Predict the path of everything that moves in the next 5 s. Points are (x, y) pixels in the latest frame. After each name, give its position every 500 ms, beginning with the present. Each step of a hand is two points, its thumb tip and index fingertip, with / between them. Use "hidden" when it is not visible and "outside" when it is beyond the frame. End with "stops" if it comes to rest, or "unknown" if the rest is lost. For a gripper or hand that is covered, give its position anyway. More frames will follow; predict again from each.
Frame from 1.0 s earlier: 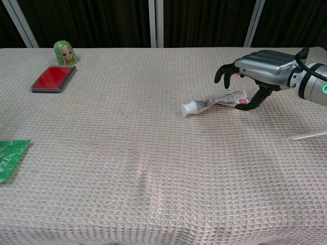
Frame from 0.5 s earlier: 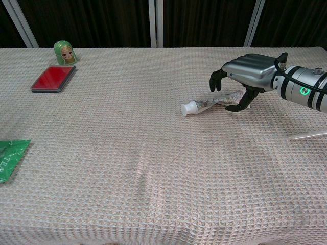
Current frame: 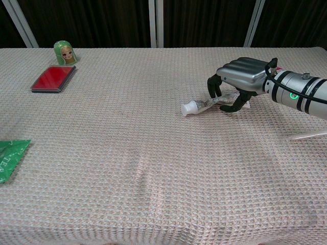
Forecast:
white toothpaste tube with flip cap: (215, 102) (212, 97) (190, 66) (175, 56) (165, 61) (160, 63) (160, 62) (159, 63) (159, 63) (158, 61) (158, 55)
left robot hand: outside outside outside (79, 44)/(105, 4) (110, 51)/(142, 21) (117, 50)/(143, 29) (121, 49)/(140, 29) (122, 47)/(137, 33) (123, 45)/(134, 31) (122, 38)/(132, 24) (120, 27)/(129, 14)
right robot hand: (220, 108)/(213, 97) (212, 100)/(209, 90) (196, 72)/(197, 58) (180, 64)/(184, 49) (171, 70)/(174, 53) (167, 72)/(169, 55) (166, 72)/(169, 54) (166, 72)/(169, 54) (165, 73)/(168, 55) (164, 72)/(168, 53) (162, 64)/(168, 46)

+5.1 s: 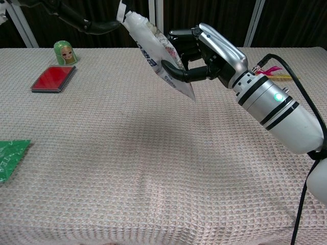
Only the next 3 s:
white toothpaste tube with flip cap: (158, 53) (162, 44) (168, 44) (172, 47) (183, 79) (187, 104) (187, 104)
left robot hand: (120, 23)/(128, 11) (110, 20)/(125, 6) (107, 20)/(124, 4) (105, 19)/(124, 3) (88, 23)/(108, 1) (62, 34)/(77, 0) outside
right robot hand: (161, 62)/(168, 44) (167, 52)/(174, 35) (171, 51)/(178, 35) (176, 54)/(180, 37) (187, 83)/(186, 69) (200, 104)/(186, 63) (289, 75)/(276, 20)

